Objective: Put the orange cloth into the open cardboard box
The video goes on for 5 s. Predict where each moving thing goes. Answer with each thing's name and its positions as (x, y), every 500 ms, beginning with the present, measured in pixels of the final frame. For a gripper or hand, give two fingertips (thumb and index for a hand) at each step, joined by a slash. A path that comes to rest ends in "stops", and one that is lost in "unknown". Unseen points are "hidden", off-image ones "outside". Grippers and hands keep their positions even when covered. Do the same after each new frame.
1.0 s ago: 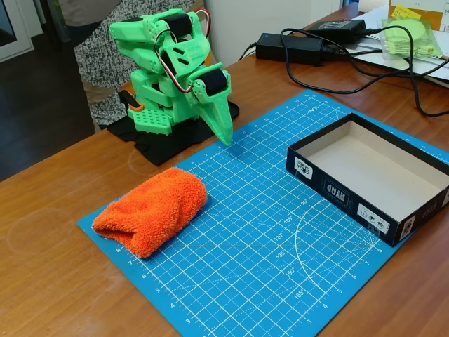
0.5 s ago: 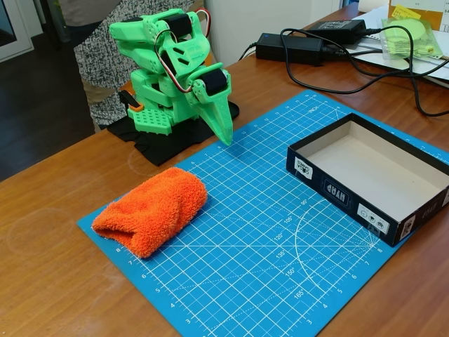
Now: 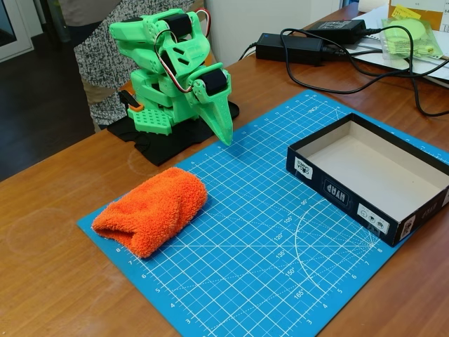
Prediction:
orange cloth: (151, 211) (151, 211) (151, 211) (151, 211) (150, 213) (141, 200) (143, 149) (202, 105) (272, 78) (332, 113) (374, 134)
human hand: outside outside outside outside (27, 118)/(46, 114) outside outside outside outside (25, 302)/(39, 282) (17, 302)/(32, 283)
gripper: (230, 144)/(230, 144) (224, 145)/(224, 145) (207, 120)/(208, 120) (173, 159)/(179, 171) (155, 195)/(167, 219) (155, 206)/(155, 209) (160, 147)/(160, 149) (221, 111)/(223, 111) (285, 79)/(287, 78) (345, 113)/(349, 113) (374, 131)/(378, 132)

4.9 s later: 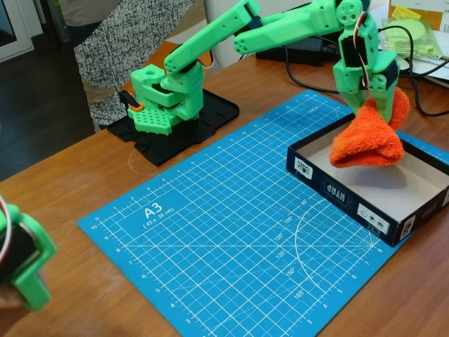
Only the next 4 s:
orange cloth: (370, 131) (387, 143) (389, 175) stops
human hand: (21, 301)/(34, 281) (1, 309)/(25, 292) outside outside outside outside outside outside (41, 227)/(62, 213)
gripper: (374, 130)/(378, 131) (373, 127)/(403, 129) (367, 97)/(400, 94) outside (246, 108)/(246, 108) (234, 139)/(234, 139) (235, 138)/(235, 138) (239, 136)/(239, 136) (242, 134)/(243, 134)

